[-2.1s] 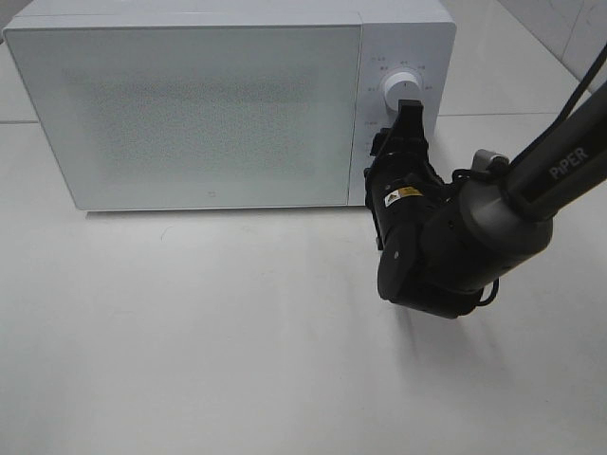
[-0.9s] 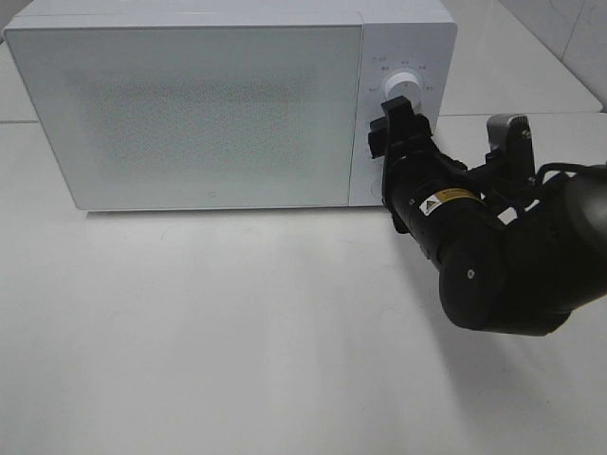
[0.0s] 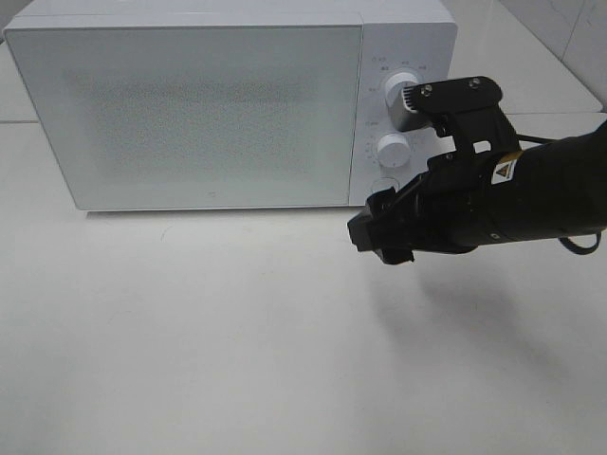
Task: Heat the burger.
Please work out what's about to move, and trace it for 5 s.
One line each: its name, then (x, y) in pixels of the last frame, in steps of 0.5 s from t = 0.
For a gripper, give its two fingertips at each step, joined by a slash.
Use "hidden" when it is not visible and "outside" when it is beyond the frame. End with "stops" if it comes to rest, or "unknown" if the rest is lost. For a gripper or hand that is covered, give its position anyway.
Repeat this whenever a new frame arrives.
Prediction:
black robot gripper: (365, 237)/(381, 203) (424, 293)/(446, 250) (538, 332)/(547, 292) (605, 355)/(605, 318) outside outside outside outside outside outside outside

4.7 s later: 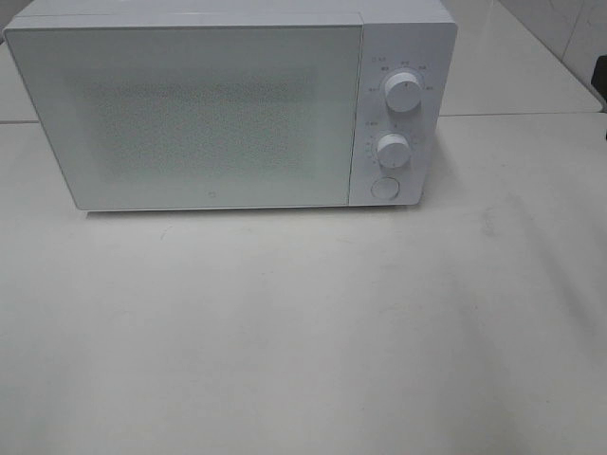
black robot gripper: outside (539, 192)/(549, 136) (477, 227)/(491, 174) (406, 249)/(425, 201) (374, 238)/(395, 193) (387, 210)/(405, 206) (412, 192)/(420, 222) (430, 204)/(429, 217) (430, 196)/(429, 209) (401, 202)/(400, 216) (391, 195)/(390, 207)

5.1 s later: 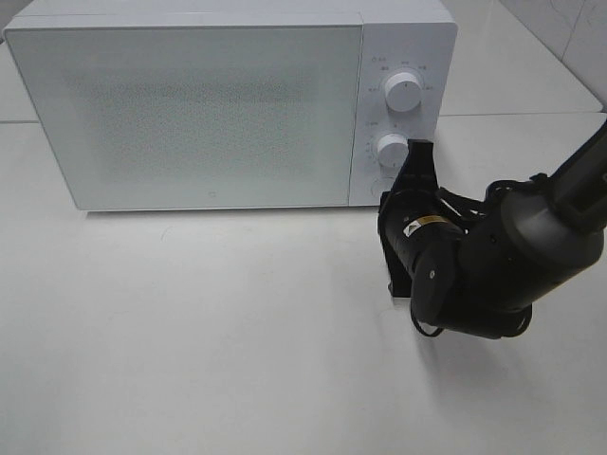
white microwave door: (193, 118) (193, 118) (193, 118) (193, 118) (178, 151) (149, 183) (117, 202) stops
black robot gripper: (390, 194)/(389, 206) (383, 184)/(382, 195) (383, 183)/(382, 194) (382, 181)/(381, 192) (380, 179)/(379, 191) (379, 178)/(378, 190) (379, 179)/(378, 190) (380, 181)/(380, 193) (374, 191)/(378, 202) (351, 225)/(357, 229) (357, 280)/(364, 271)

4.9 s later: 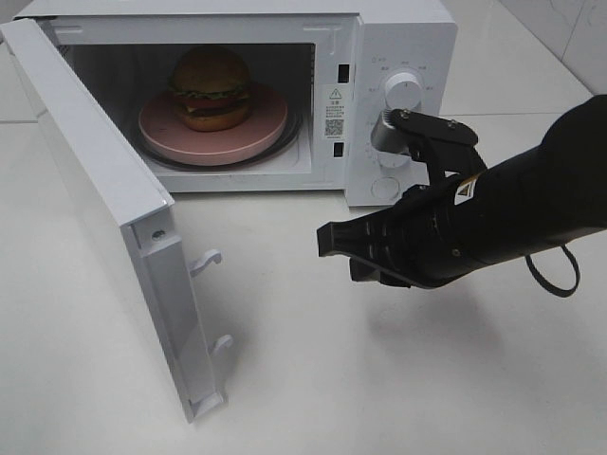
black robot gripper: (354, 275)/(360, 266) (372, 299)/(377, 289) (408, 281)/(408, 265) (435, 304)/(441, 274) (397, 266)/(402, 243) (337, 229)/(342, 210) (285, 193)/(288, 173) (258, 172)/(260, 151) (246, 165)/(248, 145) (241, 161)/(243, 142) (239, 160)/(241, 143)

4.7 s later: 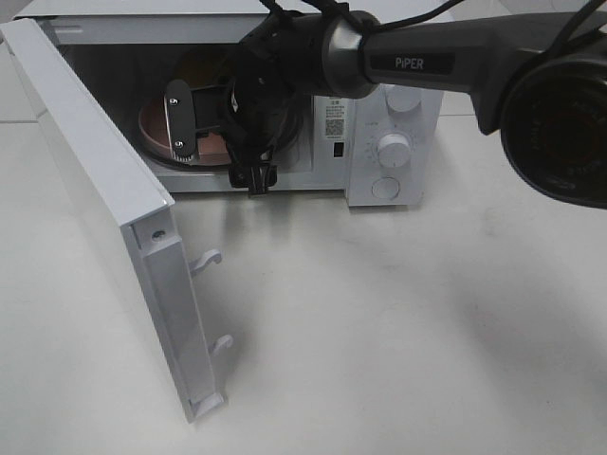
pink plate: (213, 123) (217, 124) (221, 124) (219, 129) (217, 136) (221, 139) (226, 147) (239, 161) (286, 177) (343, 198) (421, 217)
burger: (211, 88) (216, 89) (222, 89) (221, 93) (219, 100) (222, 101) (227, 106) (239, 117) (283, 126) (336, 139) (410, 153)
black robot gripper: (239, 159)/(241, 140) (240, 160)/(241, 144) (241, 161)/(242, 148) (240, 166)/(242, 155) (248, 175)/(250, 163) (261, 178)/(264, 166) (276, 186)/(278, 175) (296, 201)/(298, 189) (344, 220)/(346, 208) (406, 253)/(402, 239) (482, 300)/(473, 280)

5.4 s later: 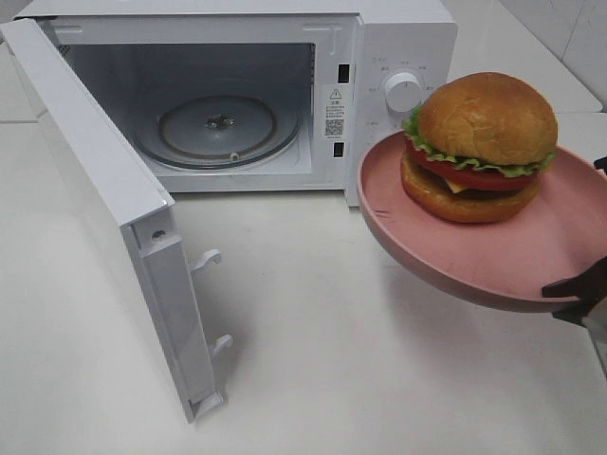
pink plate: (493, 219) (574, 201) (605, 188) hidden hidden hidden hidden hidden hidden (605, 332) (605, 332)
burger: (479, 148) (559, 132) (605, 119) hidden hidden hidden hidden hidden hidden hidden hidden
black robot gripper: (553, 315)/(543, 291) (595, 303)/(588, 277) outside outside outside outside (604, 356)/(604, 339) (590, 355)/(593, 338) (586, 360)/(597, 335) (570, 359)/(601, 326) outside

